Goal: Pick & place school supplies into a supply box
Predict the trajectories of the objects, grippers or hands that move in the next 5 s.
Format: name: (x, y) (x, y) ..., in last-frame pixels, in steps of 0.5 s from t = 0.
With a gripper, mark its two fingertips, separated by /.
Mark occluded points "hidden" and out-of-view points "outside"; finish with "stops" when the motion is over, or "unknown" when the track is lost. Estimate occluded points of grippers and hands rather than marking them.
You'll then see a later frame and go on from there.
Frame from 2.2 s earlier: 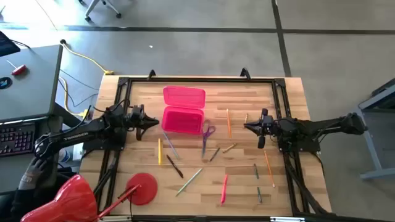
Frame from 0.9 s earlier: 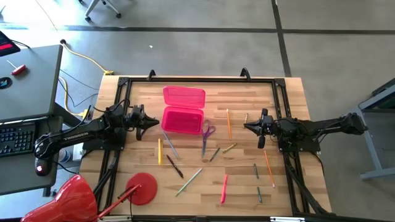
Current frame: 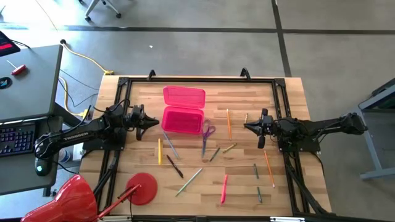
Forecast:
robot's left gripper: (159, 122)/(159, 124) (159, 122)/(159, 124) (159, 122)/(159, 124) (159, 122)/(159, 124) (159, 122)/(159, 124) (159, 122)/(159, 123) (159, 115)/(159, 116) (158, 111)/(159, 112) (155, 104)/(156, 105) (151, 95)/(152, 96) (146, 90)/(147, 91)
robot's right gripper: (244, 126)/(244, 126) (244, 126)/(244, 126) (244, 126)/(244, 126) (244, 126)/(244, 126) (244, 126)/(244, 126) (244, 126)/(244, 126) (244, 126)/(244, 126) (245, 119)/(245, 119) (246, 116)/(246, 116) (252, 106)/(252, 106) (247, 105)/(250, 103)

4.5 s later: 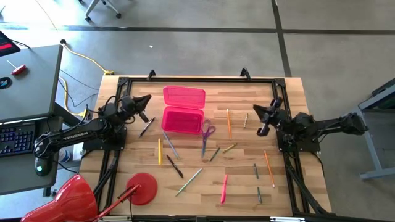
robot's left gripper: (151, 95)/(152, 96) (146, 90)/(147, 91) (140, 83)/(141, 83) (142, 73)/(144, 73) (145, 73)/(146, 74) (145, 73)/(146, 74) (145, 73)/(146, 74) (145, 73)/(146, 74) (145, 73)/(147, 74) (145, 73)/(147, 74) (146, 79)/(147, 79)
robot's right gripper: (252, 106)/(252, 106) (247, 105)/(250, 103) (241, 111)/(245, 109) (244, 113)/(248, 113) (246, 117)/(250, 117) (247, 116)/(249, 116) (233, 114)/(233, 113) (200, 102)/(200, 102) (183, 111)/(183, 110) stops

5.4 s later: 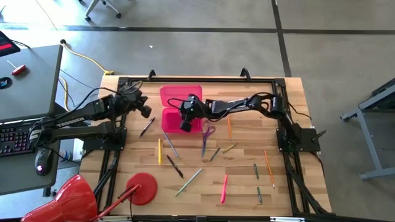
robot's left gripper: (146, 97)/(147, 98) (148, 105)/(149, 106) (152, 112)/(152, 113) (152, 115)/(152, 116) (150, 117)/(151, 117) (149, 116)/(150, 117) (148, 115)/(151, 118) (147, 118)/(151, 121) (146, 127)/(148, 129) (143, 131)/(146, 132) (142, 132)/(145, 134)
robot's right gripper: (179, 114)/(179, 112) (177, 119)/(177, 117) (176, 120)/(177, 117) (172, 126)/(173, 124) (171, 132)/(171, 129) (171, 136)/(171, 133) (170, 139)/(171, 136) (172, 140)/(172, 137) (173, 135)/(174, 133) stops

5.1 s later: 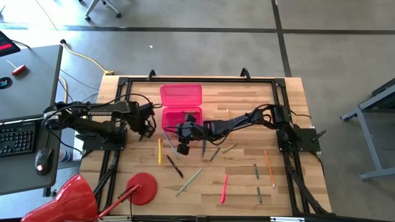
black and silver pen: (146, 130) (143, 130) (146, 127) (159, 118) (169, 116) (175, 119) (180, 117) stops
robot's left gripper: (142, 132)/(145, 134) (138, 134)/(141, 135) (140, 132)/(141, 133) (153, 121)/(153, 121) (172, 114)/(172, 114) (176, 111)/(176, 112) (179, 106)/(180, 109) stops
robot's right gripper: (174, 136)/(175, 133) (174, 136)/(175, 133) (174, 136)/(175, 134) (176, 146)/(176, 143) (182, 150)/(183, 147) (193, 145)/(194, 142) (216, 130)/(219, 128) (226, 122)/(228, 121) (227, 116)/(230, 115) stops

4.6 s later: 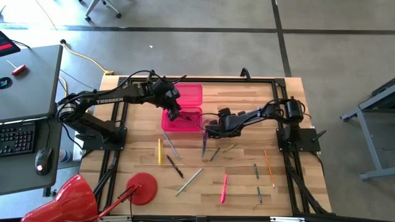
orange pencil: hidden hidden (227, 123) (228, 123) hidden hidden hidden (182, 118) stops
robot's left gripper: (180, 106)/(181, 109) (180, 106)/(181, 109) (180, 106)/(181, 109) (180, 107)/(181, 109) (180, 107)/(181, 109) (168, 109)/(169, 112) (152, 88)/(155, 90) (145, 83)/(148, 85) (149, 83)/(152, 85) stops
robot's right gripper: (227, 116)/(229, 116) (226, 117)/(228, 117) (226, 119)/(228, 119) (226, 119)/(228, 119) (219, 114)/(219, 114) (196, 110)/(196, 110) (175, 114)/(175, 114) (174, 115)/(175, 114) (174, 116)/(176, 113) (205, 126)/(207, 123) (213, 128)/(215, 126)

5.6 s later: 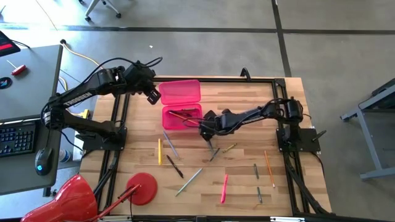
pink supply box: (181, 105) (181, 105) (181, 105) (181, 106) (181, 106) (181, 106) (181, 105) (181, 105) (183, 110) (185, 116) (186, 119)
black and silver pen: (180, 113) (180, 113) (180, 113) (180, 113) (180, 113) (180, 113) (180, 113) (180, 113) (182, 116) (184, 123) (185, 126)
orange pencil: (183, 118) (183, 118) (183, 118) (183, 118) (183, 118) (183, 118) (183, 118) (183, 118) (185, 120) (187, 127) (188, 131)
purple scissors: (207, 136) (207, 136) (207, 136) (211, 138) (207, 133) (196, 123) (187, 114) (189, 110) (192, 110) (191, 117) (191, 121)
dark green crayon: (215, 154) (215, 154) (215, 154) (218, 155) (222, 157) (224, 159) stops
robot's right gripper: (212, 124)/(214, 122) (210, 121)/(213, 119) (210, 123)/(212, 121) (216, 126)/(217, 126) (222, 129)/(222, 129) (198, 116)/(198, 116) (191, 102)/(191, 102) (191, 92)/(191, 92) (194, 102)/(194, 102) (191, 108)/(191, 108) (189, 113)/(189, 113)

